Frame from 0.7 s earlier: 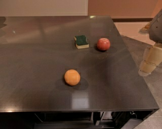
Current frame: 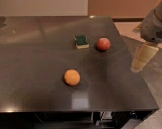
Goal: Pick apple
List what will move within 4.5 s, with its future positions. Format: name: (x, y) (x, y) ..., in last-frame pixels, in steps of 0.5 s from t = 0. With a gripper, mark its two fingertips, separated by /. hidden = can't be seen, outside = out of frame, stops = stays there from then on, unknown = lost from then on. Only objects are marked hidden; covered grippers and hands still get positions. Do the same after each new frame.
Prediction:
red apple: (104, 44) (104, 44) (104, 44) (104, 44) (104, 44) (104, 44) (103, 45) (103, 45) (103, 43) (102, 40)
robot gripper: (135, 71)/(134, 31) (126, 66)/(127, 31) (118, 61)/(120, 30) (110, 56)/(113, 31) (105, 55)/(108, 35) (102, 56)/(104, 38) (101, 54)/(103, 40) (102, 51)/(103, 41) (102, 49)/(103, 39) (103, 47)/(103, 35)

